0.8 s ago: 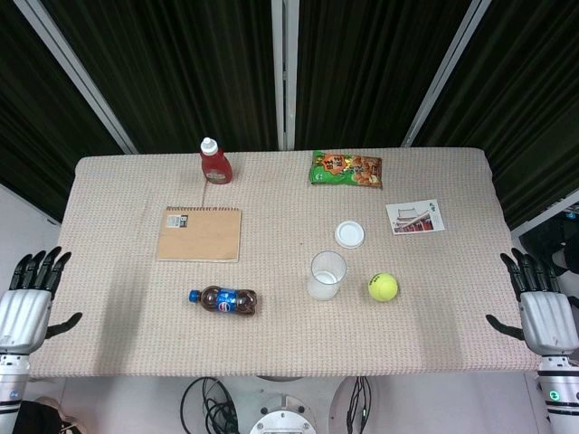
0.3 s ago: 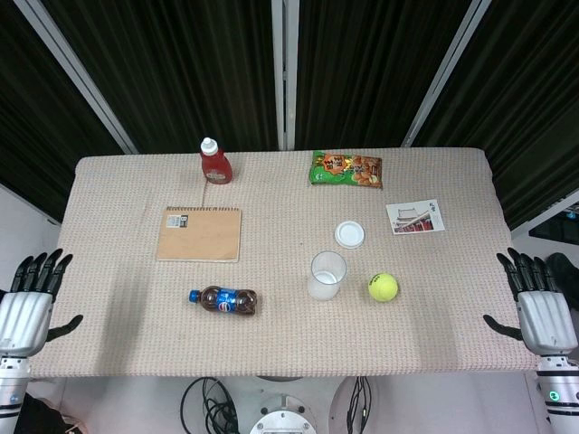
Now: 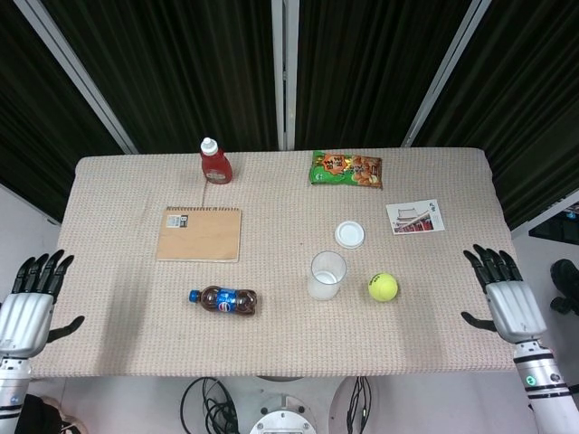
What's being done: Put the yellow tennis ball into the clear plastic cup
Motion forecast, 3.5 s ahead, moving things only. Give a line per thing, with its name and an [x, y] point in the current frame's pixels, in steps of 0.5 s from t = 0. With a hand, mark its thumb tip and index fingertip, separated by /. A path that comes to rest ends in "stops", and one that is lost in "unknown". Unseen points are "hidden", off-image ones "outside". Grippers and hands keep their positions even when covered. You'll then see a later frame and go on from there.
yellow tennis ball: [383, 287] [383, 287] [383, 287] [382, 271] [375, 252] [343, 261] [327, 272] [326, 279]
left robot hand: [83, 318]/[72, 257] [81, 319]/[70, 258] [77, 320]/[65, 259] [75, 320]/[63, 259] [72, 320]/[60, 259] [68, 321]/[53, 259] [65, 322]/[49, 259] [65, 320]/[48, 258]
right robot hand: [462, 314]/[465, 251] [404, 309]/[387, 254] [381, 307]/[361, 260] [379, 288]/[365, 251] [371, 268]/[362, 238] [342, 277]/[329, 247] [331, 284]/[311, 244] [389, 286]/[377, 230]

